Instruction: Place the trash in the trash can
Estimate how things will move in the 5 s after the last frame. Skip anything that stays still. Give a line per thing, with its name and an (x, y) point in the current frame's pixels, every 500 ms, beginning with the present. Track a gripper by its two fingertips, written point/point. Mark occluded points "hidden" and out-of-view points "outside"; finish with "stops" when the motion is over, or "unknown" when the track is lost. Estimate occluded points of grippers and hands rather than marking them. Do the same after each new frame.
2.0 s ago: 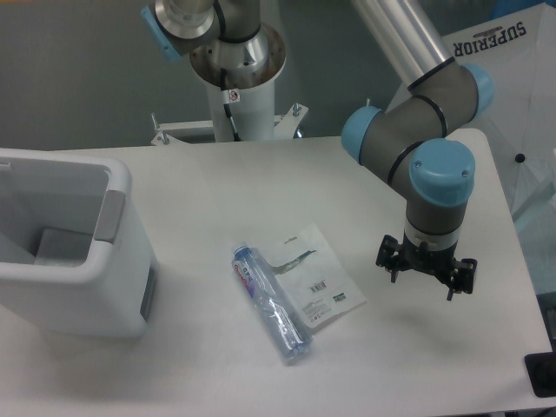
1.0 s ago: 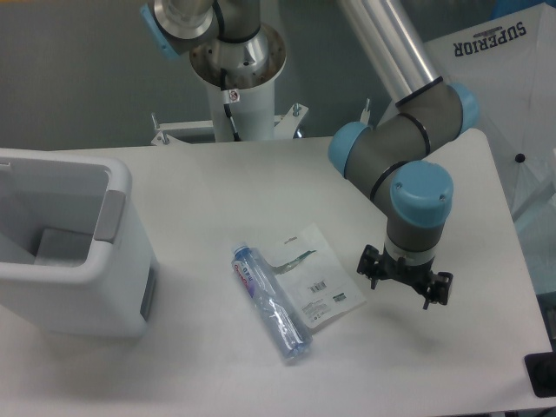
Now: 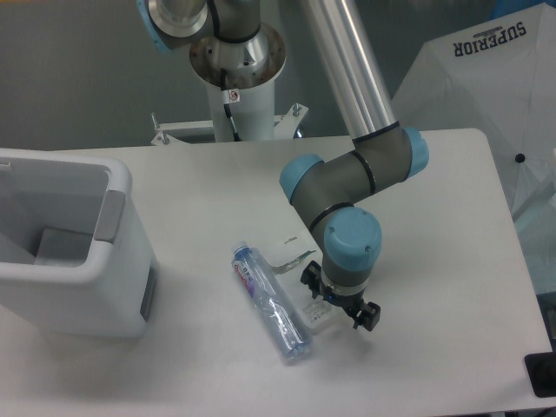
white plastic wrapper with green stripe: (314, 277) (314, 277) (309, 275) (306, 275) (304, 275) (309, 285) (257, 276) (180, 247) (109, 199) (53, 165) (43, 180)
gripper: (364, 316)/(326, 291) (348, 318)/(314, 288) (329, 311)/(309, 292) (318, 297)/(318, 297) (332, 285)/(332, 285) (349, 285)/(349, 285) (317, 257)/(317, 257) (215, 216)/(215, 216) (109, 163)/(109, 163) (76, 131)/(76, 131) (63, 161)/(63, 161)

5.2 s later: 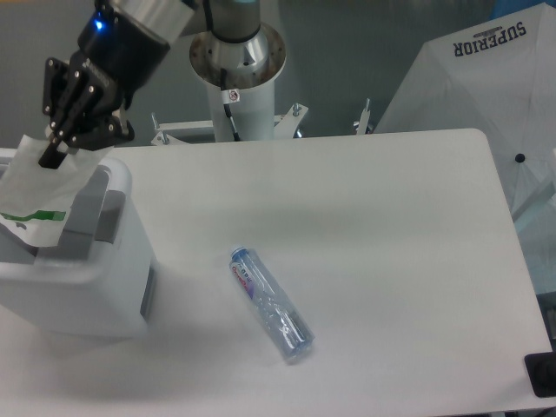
white plastic wrapper with green stripe: (44, 191) (68, 248) (62, 251) stops
clear plastic bottle: (272, 305) (272, 305) (272, 305) (272, 305) (272, 305) (272, 305) (272, 305) (272, 305) (272, 305) (277, 303) (287, 305)
gripper: (64, 171)/(64, 171) (98, 196)/(58, 149) (176, 224)/(126, 181) (323, 267)/(266, 238) (355, 291)/(302, 279) (351, 319)/(302, 323) (342, 323)/(295, 329) (330, 327)/(284, 334) (327, 325)/(282, 332) (314, 328)/(287, 332) (314, 331)/(289, 335)

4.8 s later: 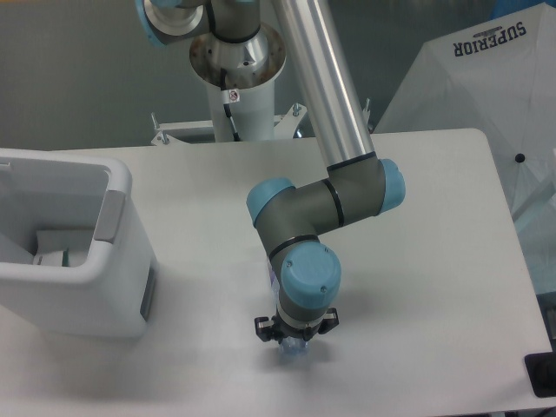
clear plastic bottle: (287, 301) (288, 312) (268, 318) (181, 294) (76, 261) (42, 248) (29, 240) (32, 238) (64, 246) stops
gripper: (313, 330)/(289, 334) (318, 347)/(291, 351) (307, 353)/(273, 354) (242, 347)/(198, 334) (104, 291)/(56, 264) (1, 273)/outside (16, 267)/outside (42, 265)/outside (173, 279)/(103, 241) (359, 298)/(292, 274) (439, 294)/(377, 288)

